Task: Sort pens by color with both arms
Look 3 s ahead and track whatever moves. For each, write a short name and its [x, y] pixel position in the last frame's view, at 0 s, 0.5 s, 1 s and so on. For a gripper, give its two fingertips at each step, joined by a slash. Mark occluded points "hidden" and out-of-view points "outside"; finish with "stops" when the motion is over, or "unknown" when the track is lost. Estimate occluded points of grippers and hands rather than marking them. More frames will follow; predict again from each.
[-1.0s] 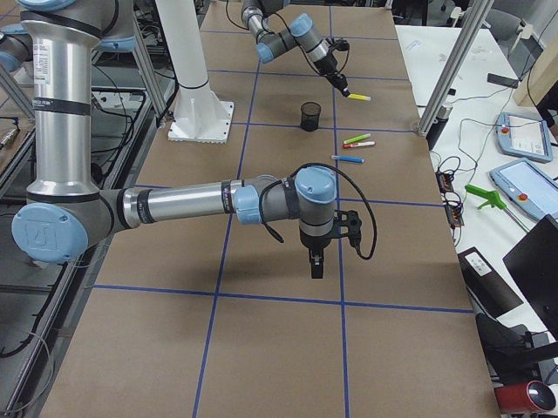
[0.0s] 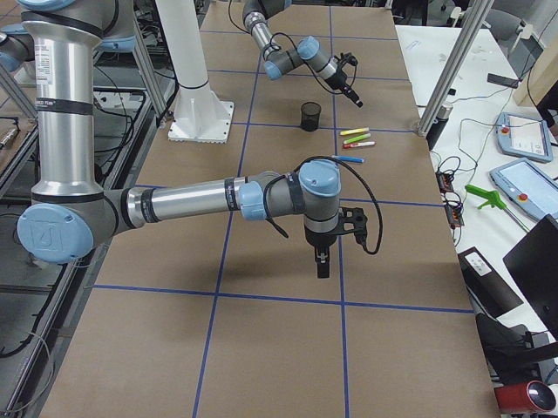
robot's left gripper: [357, 104]/[361, 107] [356, 87]/[361, 94] [348, 51]/[351, 60] [341, 16]/[343, 25] [345, 2]/[345, 11] outside outside
robot's right gripper: [320, 247]/[322, 276] [320, 248]/[322, 276] [320, 247]/[322, 276] [318, 243]/[316, 272] [318, 234]/[317, 262] stops

